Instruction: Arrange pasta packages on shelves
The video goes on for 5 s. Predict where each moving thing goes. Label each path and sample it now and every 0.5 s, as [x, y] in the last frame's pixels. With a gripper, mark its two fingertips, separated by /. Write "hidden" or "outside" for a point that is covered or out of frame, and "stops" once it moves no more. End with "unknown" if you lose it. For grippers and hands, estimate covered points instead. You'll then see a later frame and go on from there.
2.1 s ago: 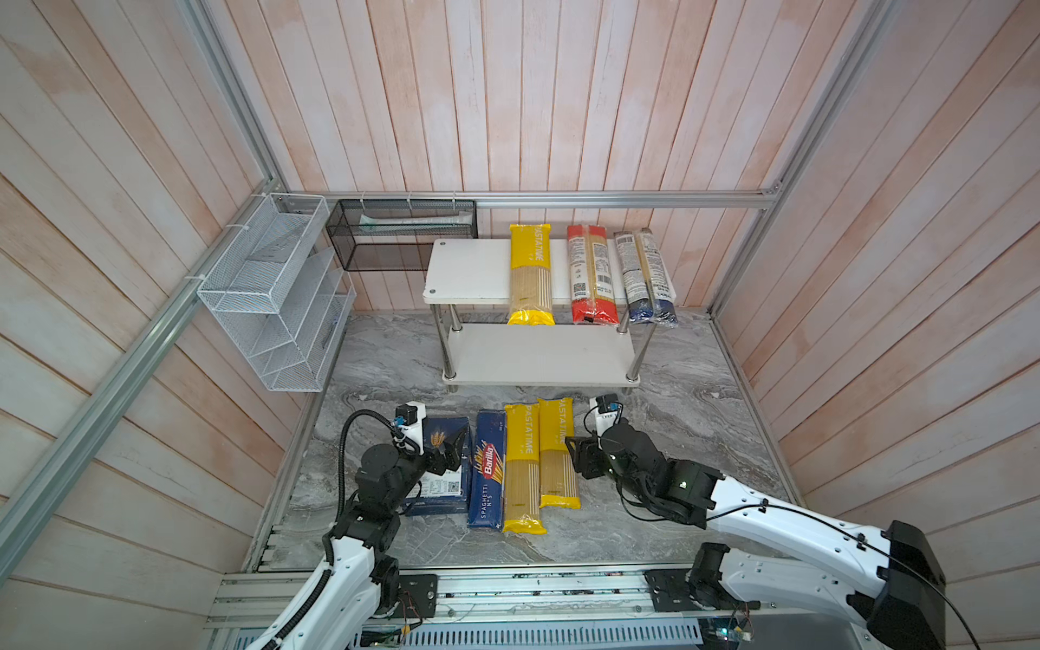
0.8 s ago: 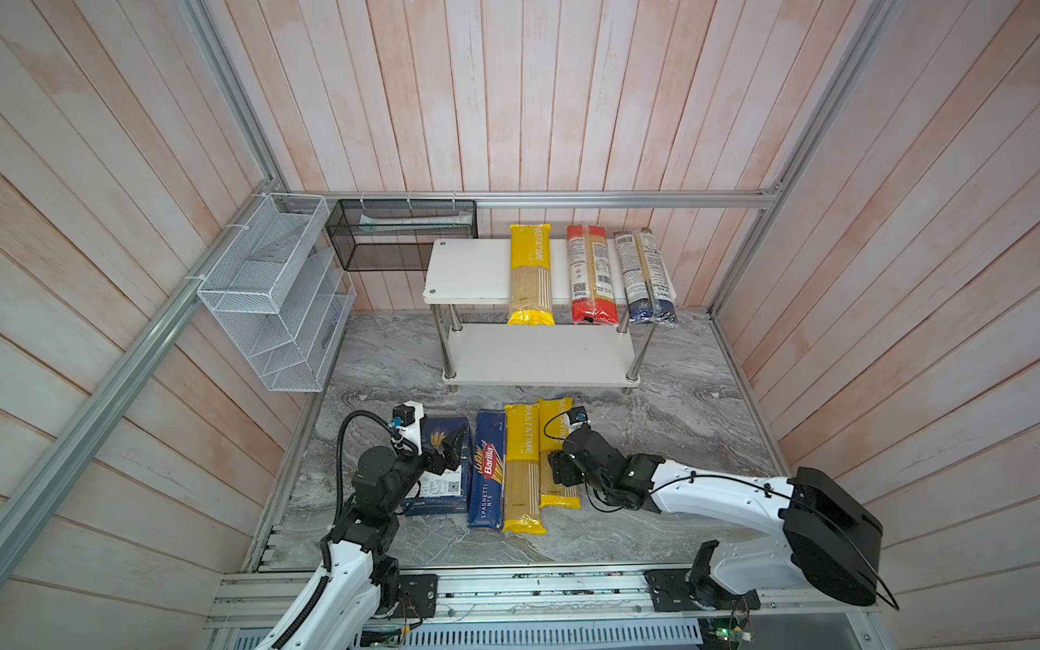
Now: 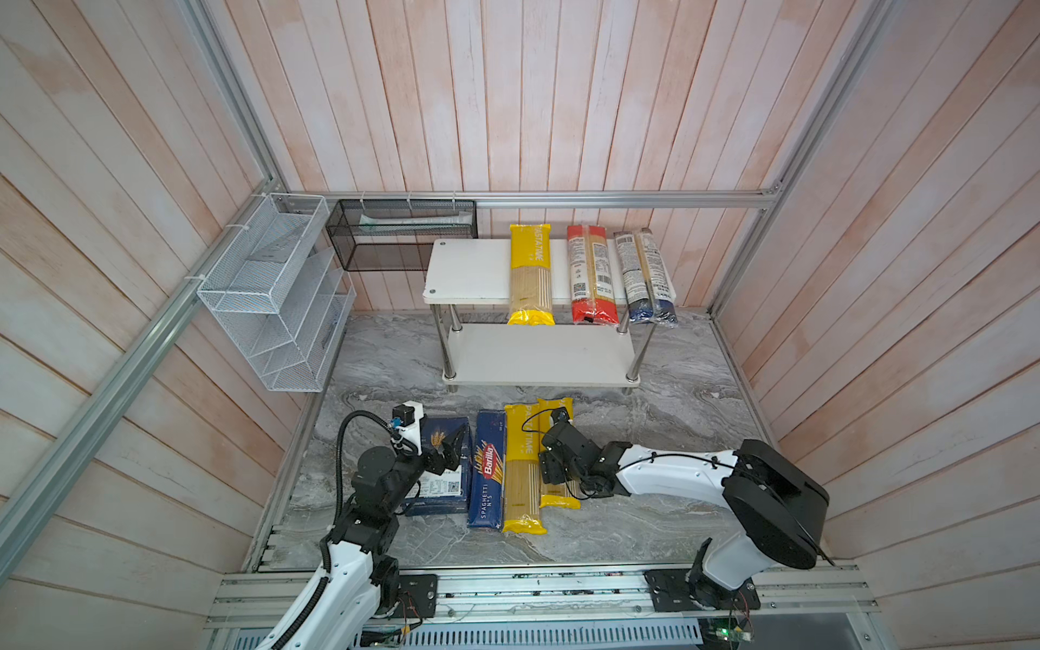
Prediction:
robot's right gripper: [542, 461]/[571, 454] [546, 464]/[576, 456] [560, 468]/[591, 460] [560, 456]/[596, 449] [550, 462]/[588, 453] [553, 464]/[590, 456] [548, 457]/[585, 450] [548, 454]/[583, 448] [551, 451]/[577, 447] stops

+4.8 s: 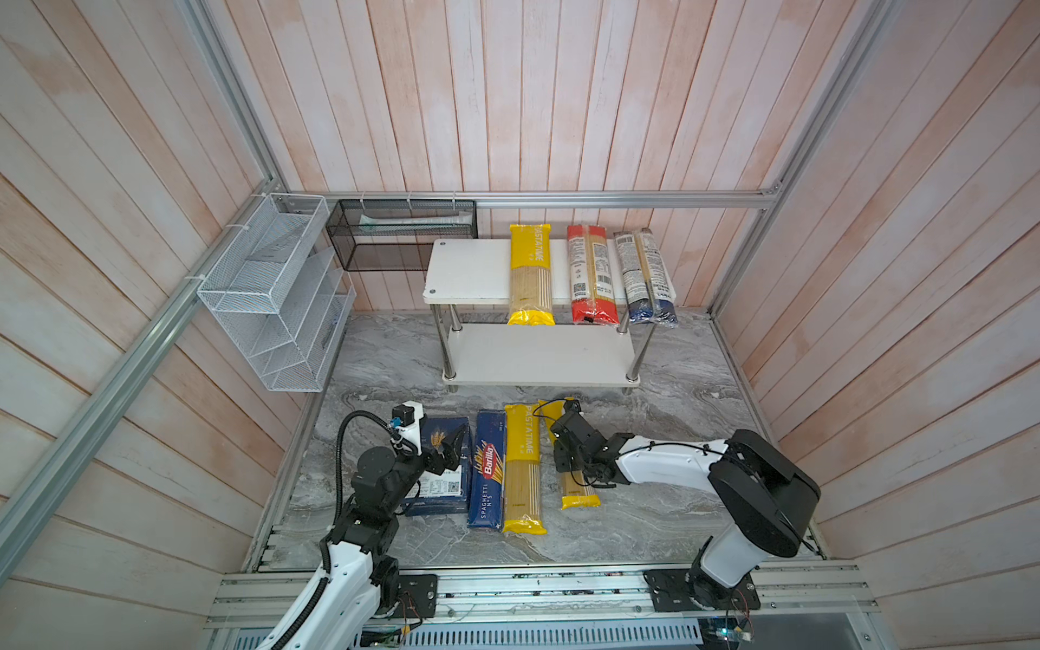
yellow spaghetti bag: [570, 453] [570, 457] [572, 462] [572, 461] [554, 444] [520, 422] [489, 402] [460, 362] [448, 326] [451, 300] [464, 279]
robot's right gripper: [557, 452]/[573, 450] [557, 453]/[572, 452] [560, 462]/[573, 461] [560, 456]/[571, 454] [543, 440]/[553, 437] [509, 426]/[518, 421] [477, 403]/[487, 398] [450, 359]/[461, 354] [430, 318]/[443, 314] [445, 297]/[459, 294] [446, 280]/[460, 278]

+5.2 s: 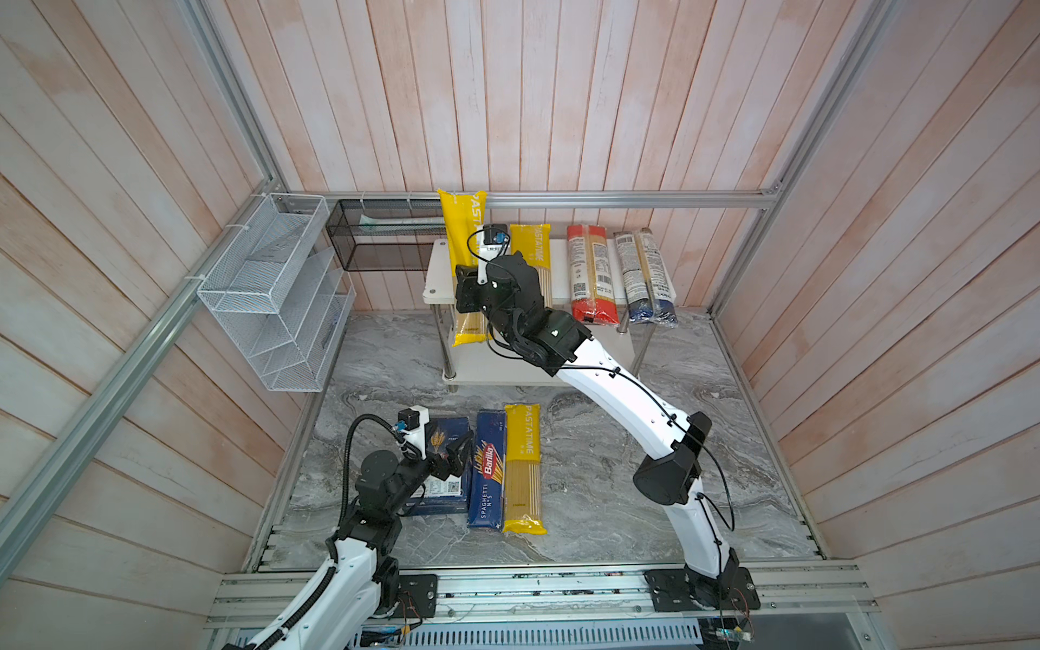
yellow spaghetti bag: [470, 270] [475, 262] [481, 255] [486, 250] [487, 255] [482, 269] [477, 278] stops
robot's right gripper: [455, 267]/[468, 266] [463, 257]/[475, 257] [475, 249]/[487, 250] [473, 246]/[488, 249] [474, 245]/[493, 249] [476, 228]/[496, 234] [461, 240]/[484, 241] [464, 327]/[487, 313] [463, 360]/[483, 342] [456, 344]/[476, 326] [454, 341]/[473, 324]

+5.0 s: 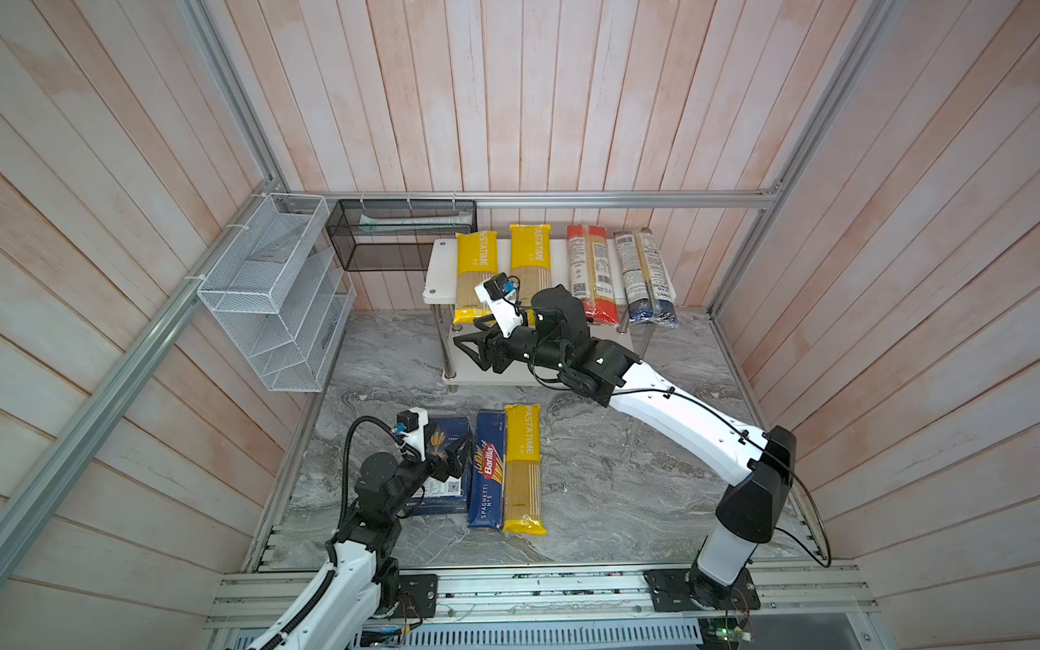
yellow spaghetti bag: [522, 470] [522, 470] [522, 470] [522, 470] [522, 470] [522, 470] [522, 470] [523, 470] [529, 470] [540, 470] [543, 470]
robot's left gripper: [437, 422]/[471, 434] [437, 422]/[471, 434] [435, 420]/[470, 433] [411, 416]/[450, 418] [419, 420]/[457, 428] stops
robot's right gripper: [454, 341]/[473, 324] [446, 336]/[465, 318] [494, 394]/[516, 372] [535, 434]/[568, 419] [532, 455]/[568, 445] [520, 464]/[554, 453] [514, 471]/[548, 458] [516, 473]/[550, 460] [523, 472]/[558, 460] [544, 472]/[581, 458] [526, 466]/[560, 447]

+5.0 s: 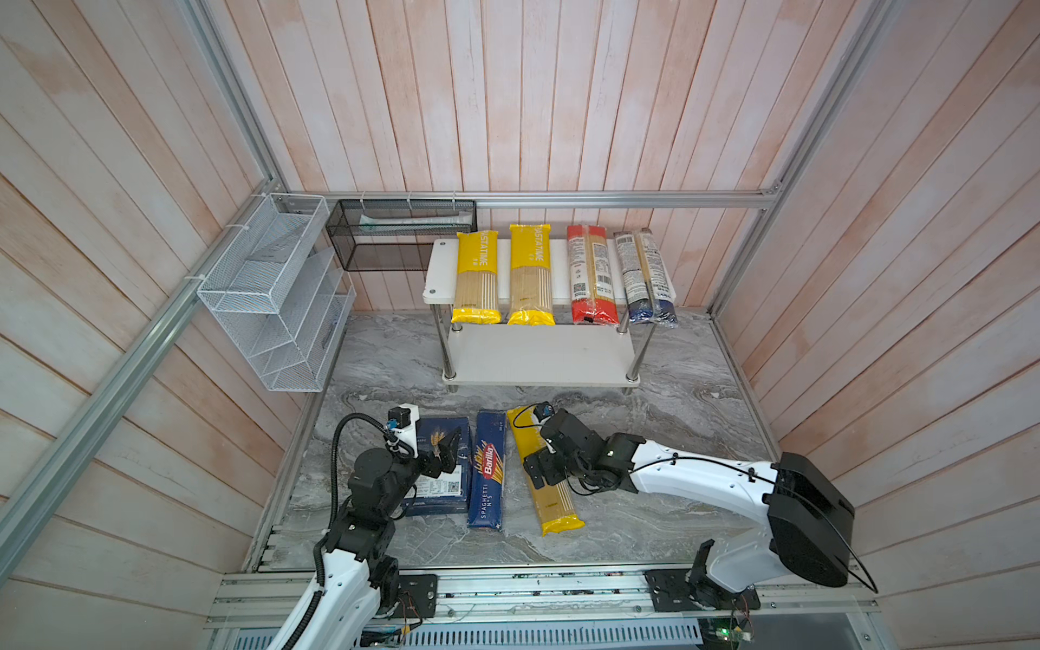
yellow spaghetti bag: [543, 470] [543, 470] [543, 470] [543, 470] [543, 470] [544, 470] [548, 468] [557, 470] [566, 466] [575, 457] [588, 448]
robot's right gripper: [526, 466]/[560, 447] [525, 478]/[560, 460] [527, 483]/[562, 466] [526, 485]/[562, 469] [527, 481]/[560, 468] [529, 478]/[557, 468] [540, 476]/[555, 471] [552, 479]/[561, 476] [558, 469]/[567, 467] [567, 462]/[576, 460] [581, 450]/[590, 449]

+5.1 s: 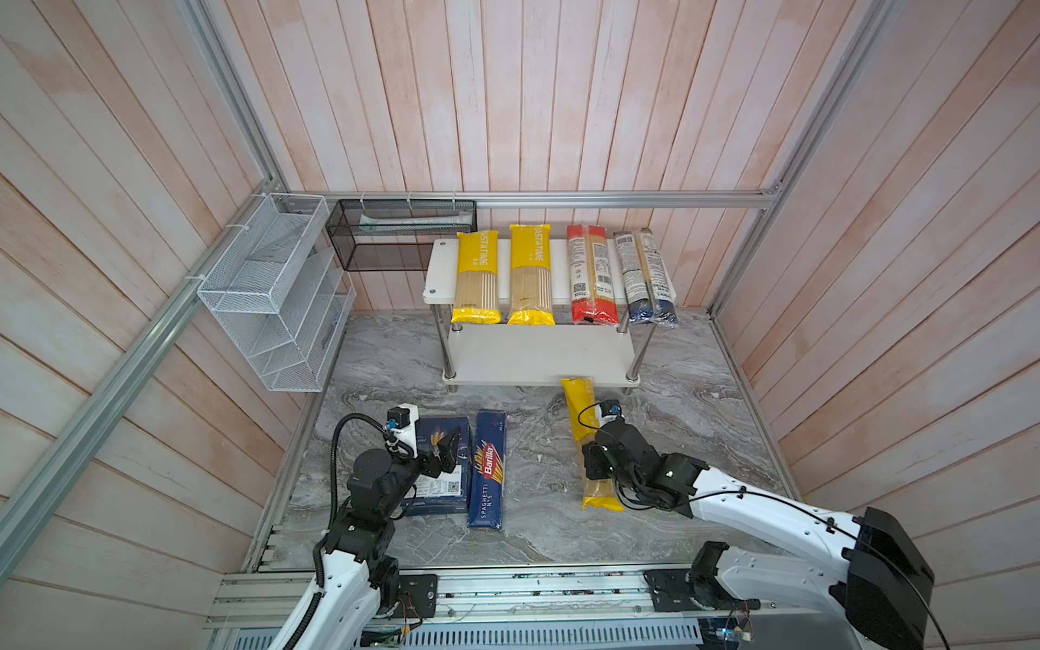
yellow spaghetti bag: [591, 445] [598, 429] [601, 411] [601, 399] [603, 392] [605, 385] [608, 377] [611, 367] [610, 356] stops
robot's right gripper: [584, 447]/[593, 447] [591, 430]/[600, 430] [593, 413]/[602, 412] [594, 401]/[602, 400] [595, 395]/[604, 395] [597, 389]/[605, 389] [605, 378]/[614, 378] [604, 370]/[612, 370] [603, 361]/[611, 361] [598, 355]/[614, 356] [604, 370]/[622, 372]

